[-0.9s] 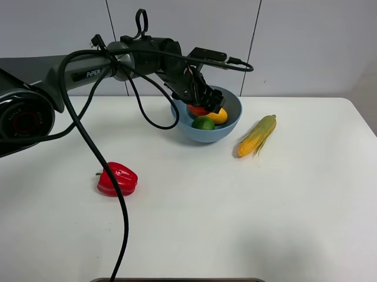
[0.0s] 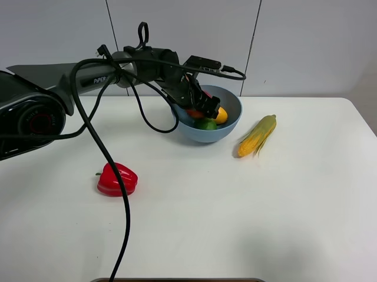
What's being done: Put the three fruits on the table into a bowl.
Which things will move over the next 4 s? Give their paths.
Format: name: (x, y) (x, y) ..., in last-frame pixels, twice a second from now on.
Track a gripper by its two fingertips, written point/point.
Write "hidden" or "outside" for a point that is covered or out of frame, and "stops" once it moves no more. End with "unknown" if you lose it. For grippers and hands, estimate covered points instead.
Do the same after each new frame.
red apple: (199, 105) (191, 107) (187, 109) stops
black robot gripper: (184, 107)/(215, 119) (163, 93)/(198, 108) (123, 70)/(162, 86) (103, 53)/(144, 68) outside outside outside outside outside

